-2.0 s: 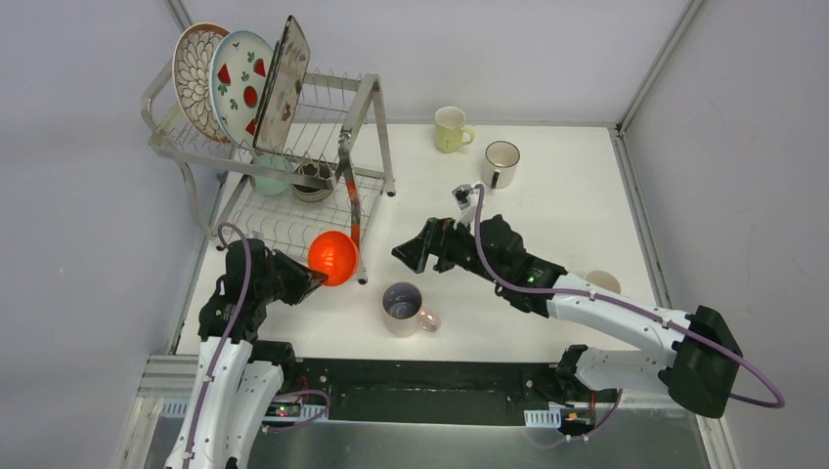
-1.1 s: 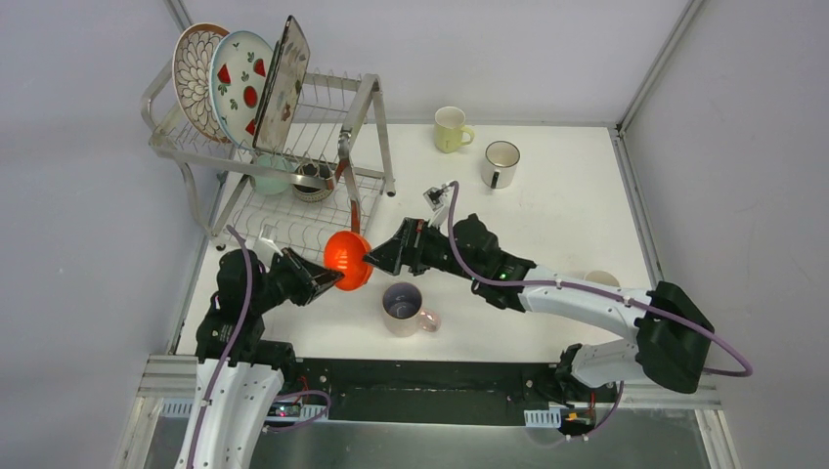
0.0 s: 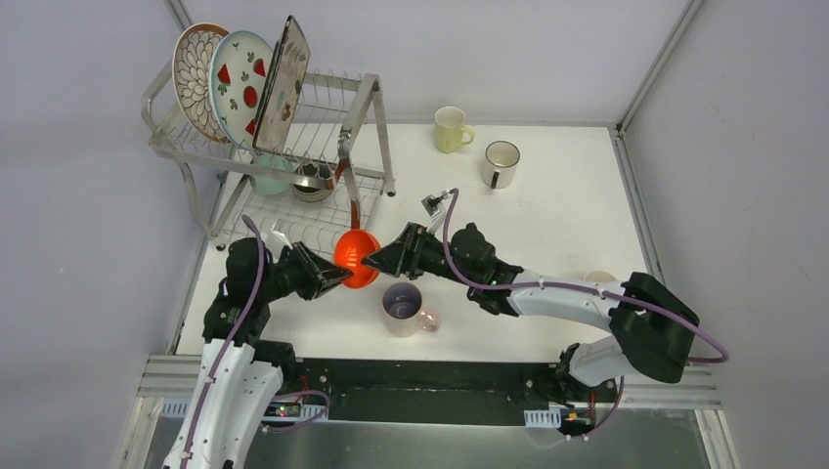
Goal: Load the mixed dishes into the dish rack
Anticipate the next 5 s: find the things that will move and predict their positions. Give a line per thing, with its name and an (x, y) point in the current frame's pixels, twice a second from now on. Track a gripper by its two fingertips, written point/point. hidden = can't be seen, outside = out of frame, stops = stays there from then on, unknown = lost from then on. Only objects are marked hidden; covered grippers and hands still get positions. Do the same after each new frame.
orange bowl: (356, 258) (374, 254) (397, 242) (410, 221) (405, 205) (392, 199) (382, 194) (373, 192) (361, 192) (349, 193) (344, 193)
robot's left gripper: (350, 271)/(351, 269) (346, 276)/(356, 259) (326, 272)/(346, 246) (309, 269)/(334, 242) (305, 262)/(322, 232) (314, 262)/(324, 231) (318, 265)/(326, 234) (321, 265)/(328, 234) (322, 263)/(328, 231) (322, 262)/(328, 230) (318, 256)/(324, 225)
robot's right gripper: (363, 259)/(374, 259) (380, 253)/(391, 256) (400, 244)/(414, 242) (411, 224)/(431, 214) (403, 219)/(422, 201) (395, 221)/(408, 197) (387, 210)/(396, 184) (376, 205)/(380, 180) (365, 196)/(368, 171) (362, 201)/(366, 170) (365, 204)/(372, 173)

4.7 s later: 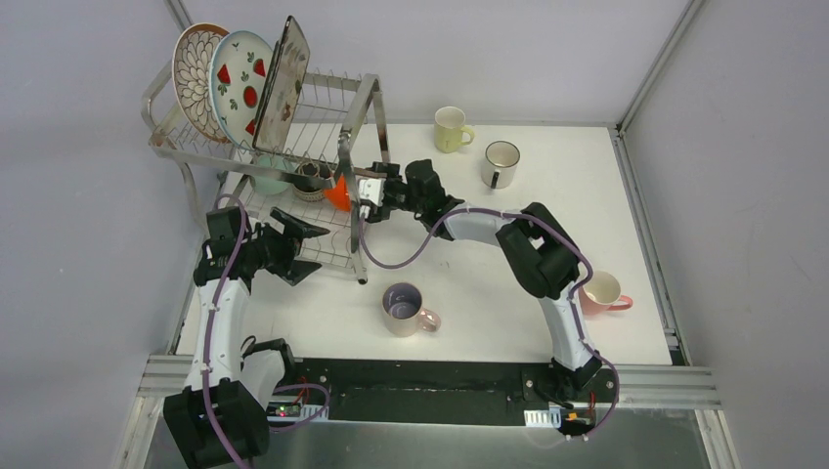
robot's left gripper: (321, 260)/(327, 228) (315, 251)/(322, 221) (307, 233)/(314, 206) (306, 216)/(313, 196) (317, 203)/(321, 193) (321, 190)/(326, 180) (335, 181)/(340, 173) (344, 179)/(349, 171) (342, 191)/(350, 178) (341, 211)/(349, 186) (345, 214)/(354, 188)
robot's right gripper: (361, 202)/(366, 170) (369, 199)/(378, 168) (388, 196)/(410, 168) (419, 204)/(447, 180) (431, 215)/(459, 193) (434, 223)/(463, 203) (437, 226)/(466, 205) stops

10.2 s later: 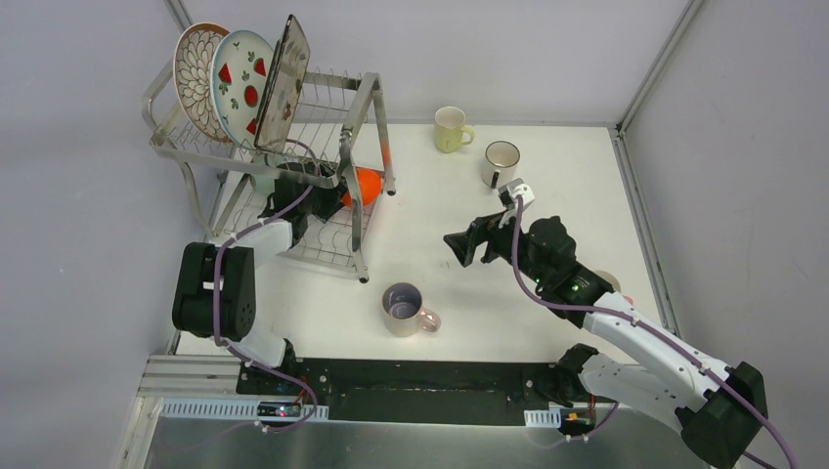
robot's left gripper: (341, 201)/(354, 182) (330, 205)/(347, 184) (341, 205)/(355, 186) (350, 207)/(361, 192) (342, 205)/(358, 181) (347, 218)/(351, 188) (346, 211)/(345, 180) (348, 209)/(347, 181) (347, 206)/(348, 184) (339, 189)/(342, 170) (335, 203)/(343, 174)

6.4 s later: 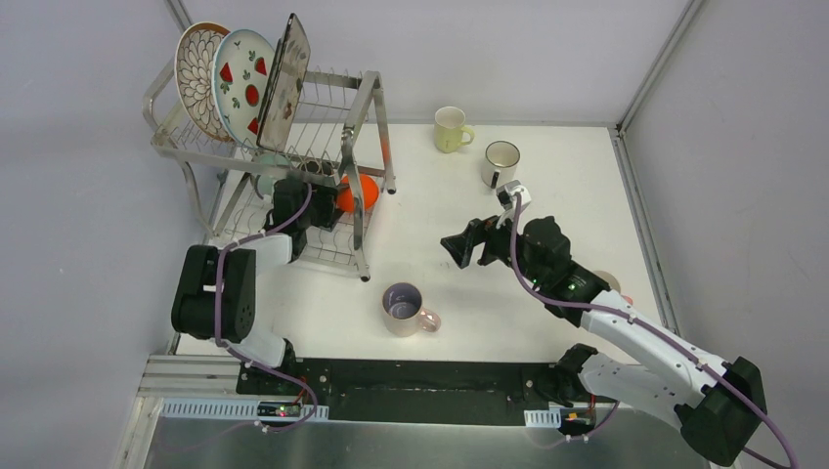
robot's left gripper: (343, 206)/(348, 185) (337, 201)/(345, 180) (337, 207)/(348, 181) (339, 207)/(343, 197) (346, 205)/(348, 200) (335, 213)/(346, 191) (319, 244)/(339, 215) (305, 270)/(331, 246) (332, 293)/(355, 274) stops
robot's right gripper: (443, 239)/(470, 226) (443, 239)/(470, 226) (443, 238)/(471, 226) (443, 238)/(470, 226) (442, 238)/(470, 225) (455, 238)/(488, 228) (463, 265)/(493, 253) (455, 282)/(482, 271) (438, 283)/(464, 273) (412, 287)/(435, 276) (402, 295)/(418, 286)

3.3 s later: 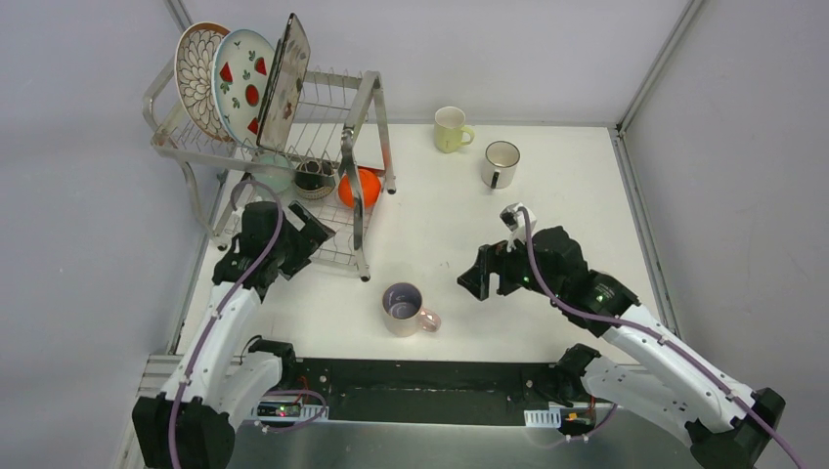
pink mug with purple interior: (405, 310) (405, 310) (405, 310) (405, 310) (404, 304) (402, 294) (394, 277) (386, 259) (373, 246) (366, 235) (362, 228)
robot's left gripper: (308, 258)/(333, 232) (324, 292)/(349, 271) (336, 293)/(357, 276) (338, 295)/(359, 278) (341, 294)/(360, 277) (348, 293)/(364, 276) (356, 289)/(367, 273) (365, 276)/(370, 266) (369, 257)/(360, 251) stops
robot's right gripper: (459, 278)/(486, 266) (448, 282)/(474, 272) (424, 285)/(449, 274) (405, 292)/(427, 281) (408, 292)/(410, 291) (417, 288)/(419, 288) (420, 261)/(421, 261) (402, 257)/(404, 257) (389, 241)/(389, 241) (382, 229)/(383, 229) (377, 226)/(378, 227)

